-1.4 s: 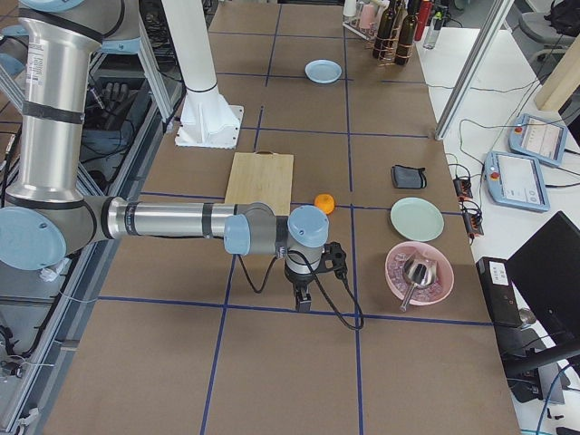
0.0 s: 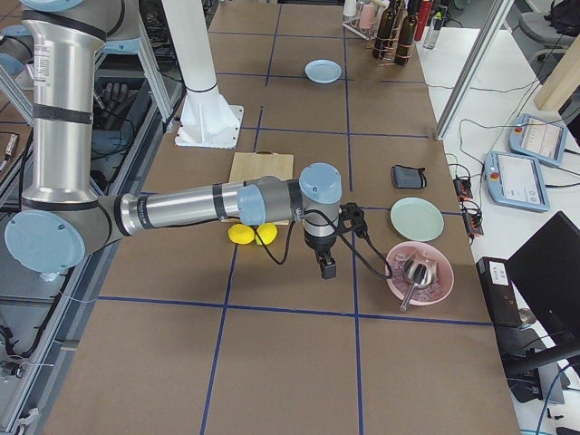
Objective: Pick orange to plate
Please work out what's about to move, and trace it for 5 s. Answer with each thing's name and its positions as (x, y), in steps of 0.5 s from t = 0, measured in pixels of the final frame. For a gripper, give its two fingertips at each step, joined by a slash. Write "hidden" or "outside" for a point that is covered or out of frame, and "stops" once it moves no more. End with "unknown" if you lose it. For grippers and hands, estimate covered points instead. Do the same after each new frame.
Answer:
light blue plate: (323, 71) (323, 71) (323, 71) (323, 71) (323, 71) (323, 71) (329, 78) (337, 86) (344, 96) (335, 118) (331, 130)
robot's left gripper: outside outside (338, 17)/(331, 24) (326, 45)/(325, 51) (323, 58)/(323, 63) (321, 62)/(321, 66) (322, 65)/(322, 65) (329, 67)/(329, 68) (340, 88)/(340, 88) (330, 113)/(330, 113) (325, 116)/(326, 117)

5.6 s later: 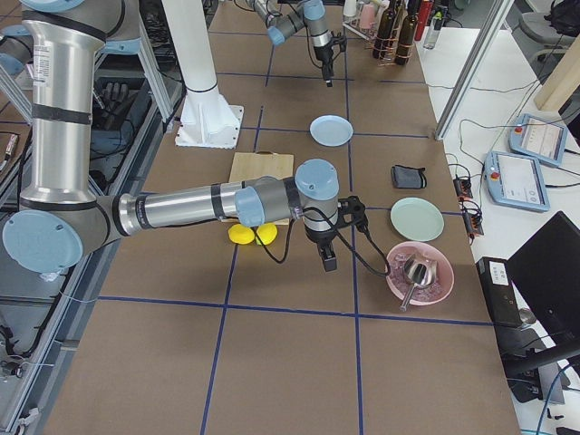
orange fruit: hidden hidden hidden hidden hidden (324, 204) (324, 204) (324, 204) (324, 204) (327, 189) (332, 163)
robot's left gripper: (330, 81)/(329, 91) (350, 26)/(343, 37) outside/(342, 4) outside/(321, 1) outside/(316, 1) stops
robot's right gripper: (319, 238)/(328, 267) (321, 235)/(331, 264) (324, 230)/(334, 258) (323, 221)/(335, 248) (332, 199)/(344, 223) (330, 190)/(339, 210) (319, 190)/(327, 208) (316, 194)/(323, 212) (317, 199)/(324, 216) (319, 200)/(326, 214) (328, 173)/(333, 186)

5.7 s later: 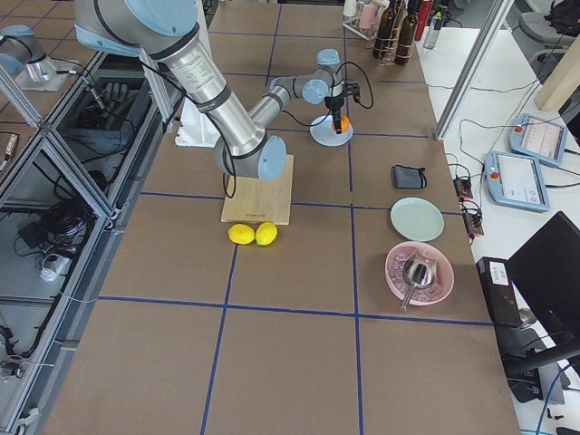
robot's right gripper: (337, 123)/(338, 133) (331, 124)/(331, 134) (333, 121)/(333, 133) (351, 119)/(355, 133) (367, 150)/(379, 168) (363, 214)/(381, 236) (331, 273)/(342, 303) (313, 287)/(320, 320) stops

